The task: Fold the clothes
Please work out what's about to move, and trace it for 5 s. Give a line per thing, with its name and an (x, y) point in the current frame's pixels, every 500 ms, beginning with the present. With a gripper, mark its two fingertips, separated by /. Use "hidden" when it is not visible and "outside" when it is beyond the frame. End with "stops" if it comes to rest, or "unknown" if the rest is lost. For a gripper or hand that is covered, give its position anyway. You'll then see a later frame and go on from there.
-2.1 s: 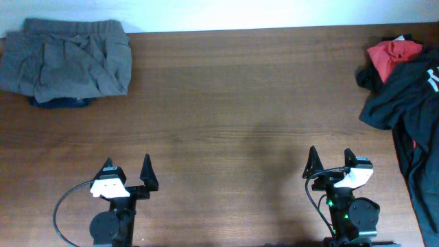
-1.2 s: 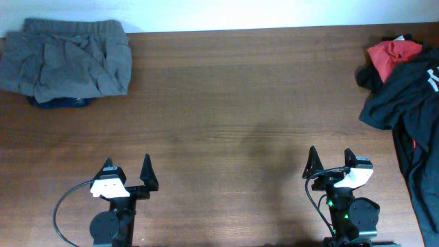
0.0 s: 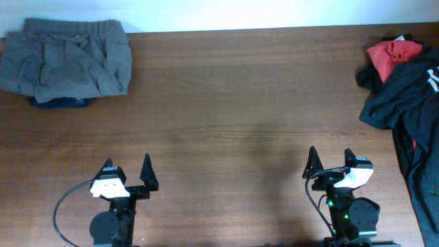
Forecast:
robot's right gripper: (314, 147)/(347, 150) (314, 147)/(347, 150) (312, 145)/(345, 143) (313, 142)/(349, 137) (362, 80)/(406, 87) (370, 93)/(405, 98) (376, 100)/(403, 105) (368, 103)/(392, 111) (370, 106)/(387, 113) (375, 109)/(381, 111) (379, 110)/(380, 110)

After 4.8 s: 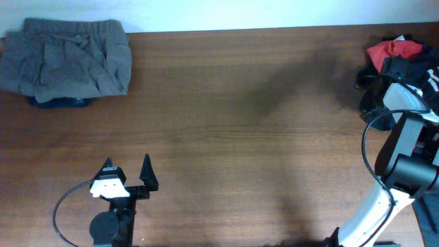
dark green Nike T-shirt: (418, 123) (419, 123) (417, 123) (387, 121) (320, 122) (281, 128) (271, 131) stops
robot's left gripper: (109, 160)/(144, 155) (109, 160)/(144, 155) (109, 160)/(144, 155) (109, 160)/(144, 155) (109, 160)/(144, 155) (109, 160)/(144, 155) (109, 160)/(144, 155) (108, 160)/(143, 155) (104, 150)/(142, 149) (122, 104)/(161, 117) (156, 98)/(184, 105)
robot's right gripper: (378, 111)/(378, 111) (381, 99)/(381, 99) (352, 89)/(352, 89) (287, 85)/(287, 85) (208, 88)/(208, 88) (164, 110)/(164, 110) (178, 108)/(207, 99) (248, 114)/(272, 113) (296, 146)/(328, 168) (302, 166)/(330, 195) (292, 194)/(314, 226)

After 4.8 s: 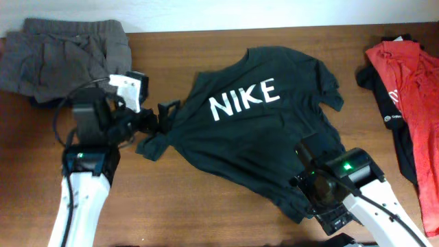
dark green Nike T-shirt: (270, 132) (270, 132) (270, 132) (270, 132) (270, 132) (270, 129) (272, 123) stops
robot's left gripper: (145, 92)/(175, 101) (164, 99)/(191, 107) (164, 98)/(191, 106) (163, 97)/(191, 105) (163, 96)/(190, 104) (163, 95)/(190, 103) (167, 109)/(187, 112) (154, 141)/(179, 126) (138, 166)/(163, 143) (140, 167)/(162, 144) (142, 170)/(164, 146)
robot's right gripper: (301, 190)/(325, 222) (283, 202)/(304, 233) (282, 201)/(301, 230) (290, 201)/(312, 227) (288, 201)/(306, 221) (287, 211)/(287, 212) (309, 151)/(311, 153) (324, 149)/(327, 151) stops

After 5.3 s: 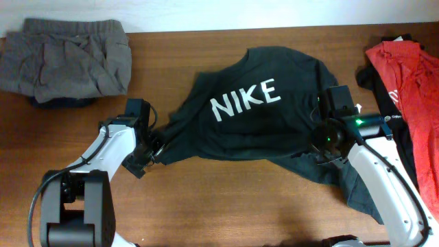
dark green Nike T-shirt: (274, 121) (274, 121) (274, 121) (274, 121) (271, 120) (262, 117) (231, 116) (214, 133) (232, 112) (245, 106) (246, 106)
robot's left gripper: (143, 172)/(164, 149) (155, 160)/(155, 160) (140, 169)/(161, 146) (139, 161)/(160, 141) (141, 150)/(156, 137) (144, 146)/(144, 146) (102, 108)/(102, 108) (60, 121)/(61, 121) (95, 38)/(95, 38) (114, 60)/(144, 48) (130, 119)/(163, 108)
robot's right gripper: (323, 146)/(327, 149) (324, 147)/(325, 148) (323, 146)/(326, 148) (323, 146)/(326, 148) (323, 146)/(326, 148) (325, 147)/(325, 147) (331, 122)/(331, 122) (330, 109)/(331, 109) (337, 57)/(339, 59) (308, 57)/(337, 73) (320, 102)/(355, 118)

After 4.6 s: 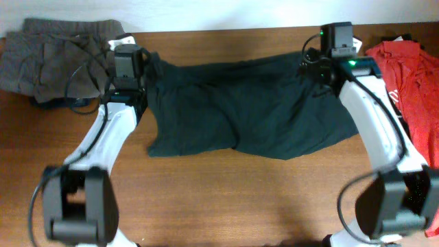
robot's left gripper: (120, 67)/(151, 56) (134, 127)/(166, 117) (147, 144)/(177, 136) (147, 149)/(170, 142) (161, 147)/(161, 147) (142, 97)/(148, 96) (136, 116)/(160, 109) (134, 114)/(161, 106) (134, 114)/(161, 106) (145, 115)/(145, 115) (131, 124)/(163, 114)
robot's right gripper: (310, 63)/(341, 79) (319, 108)/(353, 123) (307, 135)/(339, 150) (314, 143)/(342, 162) (327, 135)/(351, 158) (327, 134)/(351, 157) (320, 147)/(344, 170) (317, 139)/(339, 162) (326, 144)/(333, 152) (337, 145)/(337, 145) (354, 123)/(354, 123)

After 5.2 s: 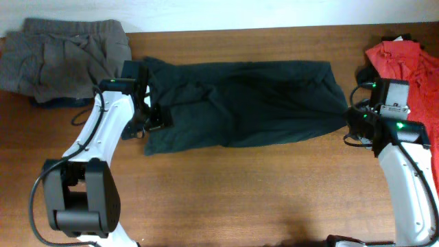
dark green Nike T-shirt: (237, 103) (236, 108) (245, 107) (251, 104) (246, 97) (248, 97) (251, 97) (251, 97) (255, 99) (258, 109) (258, 115)
robot's left gripper: (137, 134)/(168, 126) (157, 147)/(185, 139) (187, 152)/(188, 152) (181, 109)/(181, 109) (167, 67)/(180, 65) (173, 102)/(201, 96) (201, 116)/(229, 114) (203, 112)/(220, 110) (207, 117)/(207, 117) (182, 133)/(182, 133) (186, 140)/(186, 140)
robot's right gripper: (358, 119)/(358, 119) (373, 98)/(373, 98) (371, 100)/(372, 100) (369, 100)/(369, 100) (357, 80)/(358, 83) (340, 80)/(356, 98) (338, 87)/(355, 104) (338, 90)/(355, 107) (337, 92)/(354, 108) (335, 98)/(356, 117) (331, 130)/(353, 150)

